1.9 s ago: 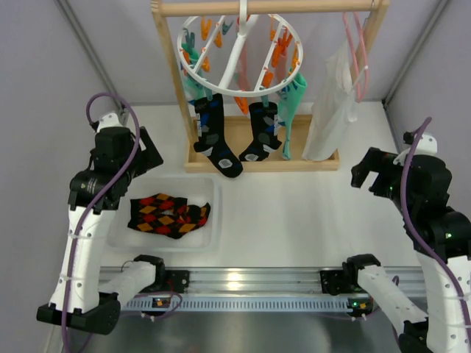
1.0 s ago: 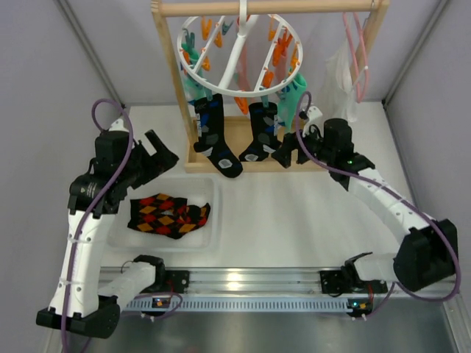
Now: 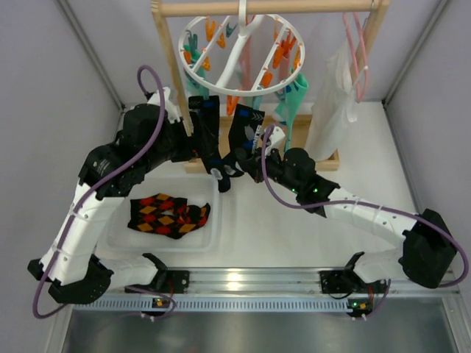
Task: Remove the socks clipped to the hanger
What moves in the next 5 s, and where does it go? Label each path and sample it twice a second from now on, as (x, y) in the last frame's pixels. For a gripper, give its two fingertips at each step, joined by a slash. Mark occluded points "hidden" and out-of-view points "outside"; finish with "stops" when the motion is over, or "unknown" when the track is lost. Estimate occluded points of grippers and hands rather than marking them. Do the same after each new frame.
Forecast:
black sock with blue and grey patches: (242, 140) (240, 138) (210, 139) (204, 144) (233, 151) (256, 154) (268, 158) (273, 160) stops
black sock with blue and grey patches: (209, 141) (211, 144) (191, 144) hidden (191, 132) (200, 134) (208, 137) (214, 134) (220, 138) (220, 138) (221, 135)
mint green sock: (197, 87) (198, 85) (201, 72) (219, 76) (210, 83) (203, 85) stops
mint green sock: (291, 110) (290, 111) (284, 119) (273, 125) (274, 123) (280, 119) (289, 116) (298, 111) (300, 108) stops
pink sock: (245, 74) (246, 74) (256, 74) (272, 77) (268, 77) (259, 76) (253, 77) (250, 84) (247, 82) (246, 79) (249, 84)
pink sock: (282, 88) (282, 89) (283, 95) (291, 104) (291, 102) (287, 95) (286, 90) (288, 87) (286, 83) stops
robot's left gripper: (187, 145)/(216, 141) (201, 114)/(233, 110) (185, 107)/(220, 106) (179, 103)/(215, 105) (208, 100)/(239, 103) (221, 110)/(246, 106) (235, 112)/(253, 105) (253, 97)/(266, 90) (260, 114)/(276, 108) (261, 107)/(277, 101) (266, 96)/(285, 93)
robot's right gripper: (241, 161)/(241, 160) (236, 165)/(237, 164) (196, 167)/(197, 166) (199, 177)/(199, 176) (241, 167)/(242, 166) (266, 171)/(267, 170) (278, 176)/(278, 175) (280, 184)/(280, 183) (278, 179)/(278, 179) stops

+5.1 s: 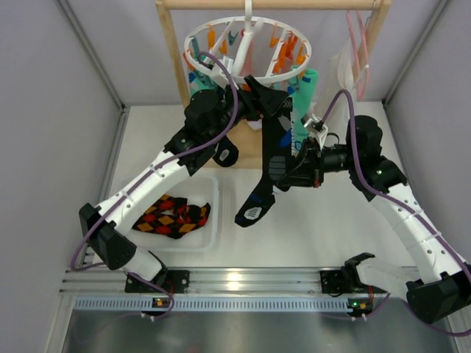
black sock with blue and grey patches: (272, 161) (272, 161) (268, 163) (267, 162) (268, 182) (269, 208) (260, 190) (220, 189) (181, 206) (172, 224) (172, 224)
black sock with blue and grey patches: (222, 134) (229, 134) (224, 135) (221, 132) (222, 130) (220, 129) stops
mint green sock: (301, 107) (297, 103) (297, 107) stops
robot's left gripper: (269, 95)/(287, 92) (268, 92)/(288, 88) (260, 99)/(278, 92) (265, 90)/(277, 86) (270, 87)/(276, 86) (267, 93)/(282, 89) (243, 130)/(263, 126) (174, 148)/(200, 140) (139, 155)/(169, 142) (162, 165)/(191, 158) (187, 133)/(214, 133)
robot's right gripper: (277, 181)/(277, 181) (276, 182)/(276, 182) (274, 182)/(274, 181) (273, 182)/(273, 182) (273, 183)/(273, 182) (279, 202)/(279, 202) (275, 179)/(275, 179) (221, 182)/(221, 182) (169, 214)/(178, 201) (221, 191)/(236, 174) (256, 167)/(273, 145)

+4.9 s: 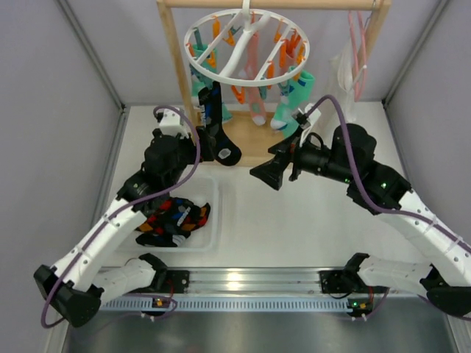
black sock with blue and grey patches: (216, 128) (219, 127) (244, 128) (271, 133) (282, 137) (281, 141) (278, 144) (247, 173) (188, 171) (184, 195) (189, 194)
mint green sock: (206, 85) (206, 84) (206, 93) (205, 117) (213, 117) (206, 119) (211, 119) (208, 113) (213, 124) (210, 113) (210, 116)
mint green sock: (294, 110) (293, 108) (293, 107) (295, 91) (279, 84) (290, 79) (291, 75) (294, 79) (288, 83) stops
pink sock: (254, 83) (253, 84) (242, 79) (217, 86) (221, 95) (222, 94) (217, 91) (231, 97) (215, 103) (228, 101) (227, 101)
pink sock: (287, 82) (286, 82) (278, 77) (259, 78) (246, 82) (251, 83) (252, 81) (254, 87) stops
robot's left gripper: (186, 141)/(213, 140) (217, 127)/(217, 127) (246, 141)/(246, 141) (271, 144)/(271, 144) (280, 144)/(280, 144) (282, 143)/(282, 143) (284, 147)/(284, 147) (244, 160)/(244, 160) (183, 162)/(183, 162) (149, 198)/(171, 189) (140, 194)/(166, 178)
robot's right gripper: (251, 170)/(268, 150) (267, 167)/(285, 143) (281, 107)/(309, 94) (269, 93)/(294, 87) (270, 95)/(294, 88) (267, 92)/(286, 84) (269, 88)/(275, 86) (263, 97)/(292, 88) (274, 119)/(308, 110) (276, 127)/(309, 118) (278, 128)/(311, 119)

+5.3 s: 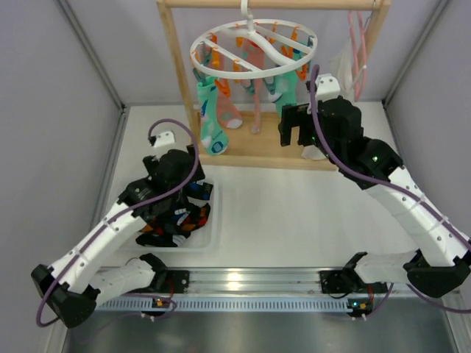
mint green sock: (210, 118) (210, 117) (236, 118) (279, 125) (278, 128) (282, 131) (281, 135) (212, 138) (134, 151) (142, 196) (147, 210)
mint green sock: (285, 85) (288, 88) (274, 88) (246, 85) (233, 81) (240, 80) (245, 80) (249, 83) stops
pink sock: (226, 101) (225, 103) (219, 109) (210, 119) (213, 116) (211, 115) (208, 116) (210, 109) (209, 111) (211, 115) (211, 115)
pink sock: (255, 88) (255, 88) (241, 91) (216, 94) (218, 99) (215, 100) (211, 99) (225, 96) stops
robot's left gripper: (168, 173)/(196, 165) (193, 133)/(215, 132) (232, 133)/(232, 133) (276, 142)/(276, 142) (275, 146)/(275, 146) (275, 146)/(275, 147) (268, 155)/(268, 155) (211, 156)/(212, 156) (143, 177)/(143, 177) (138, 214)/(153, 204) (137, 196)/(160, 175)
robot's right gripper: (280, 125)/(312, 118) (284, 132)/(313, 121) (296, 110)/(328, 103) (277, 83)/(306, 76) (270, 96)/(292, 86) (264, 94)/(279, 85) (265, 92)/(272, 88) (269, 104)/(299, 93) (273, 115)/(303, 104) (274, 116)/(303, 106) (278, 115)/(307, 106)

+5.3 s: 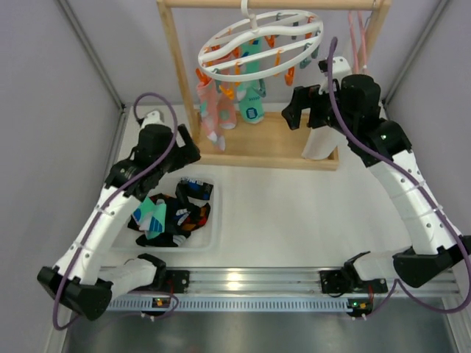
mint green sock: (250, 83) (250, 83) (250, 84) (240, 91) (228, 99) (214, 100) (217, 103) (220, 104) (219, 102) (216, 100) (220, 102)
pink sock: (210, 115) (212, 113) (216, 117) (240, 125) (268, 134) (280, 138) (281, 140) (280, 142) (263, 140) (245, 142) (247, 183)
pink sock: (225, 96) (225, 96) (225, 96) (223, 106) (222, 118) (227, 122) stops
robot's left gripper: (172, 161)/(197, 150) (194, 133)/(214, 128) (224, 126)/(224, 126) (264, 140)/(264, 140) (291, 148)/(291, 148) (292, 152)/(292, 152) (292, 152)/(292, 152) (292, 153)/(292, 153) (266, 161)/(266, 161) (233, 165)/(233, 165) (239, 174)/(239, 174)
robot's right gripper: (283, 112)/(312, 105) (283, 130)/(304, 113) (289, 123)/(313, 107) (296, 81)/(324, 74) (277, 83)/(300, 73) (256, 99)/(275, 87) (255, 103)/(272, 92) (254, 97)/(258, 94) (256, 96)/(265, 91) (258, 94)/(270, 89) (258, 93)/(260, 92)

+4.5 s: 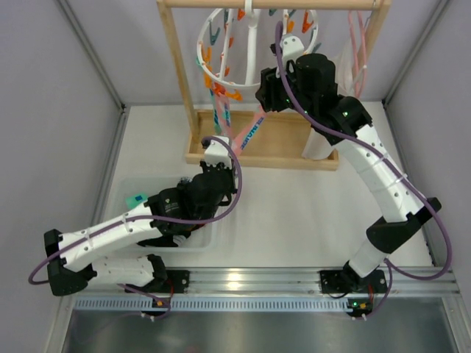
pink sock: (244, 142) (247, 186) (214, 174) (183, 199) (177, 209) (180, 214) (180, 211) stops
pink sock: (224, 122) (224, 123) (224, 123) (224, 123) (225, 124) (225, 124) (225, 124) (225, 124) (227, 123) (231, 122) (258, 117)
robot's left gripper: (234, 167)/(234, 167) (240, 174)/(240, 174) (202, 170)/(202, 170) (166, 186)/(166, 186) (161, 204)/(161, 204) (172, 213)/(172, 213) (157, 195)/(184, 185) (188, 147)/(215, 144) (219, 127)/(242, 128) (226, 121)/(226, 121) (264, 126)/(264, 126)
robot's right gripper: (257, 94)/(269, 89) (258, 93)/(260, 92) (248, 99)/(271, 91) (249, 109)/(277, 100) (262, 115)/(290, 106) (268, 125)/(297, 116) (278, 120)/(307, 111) (290, 107)/(320, 100) (292, 112)/(321, 102) (291, 111)/(319, 98) (293, 86)/(322, 77)

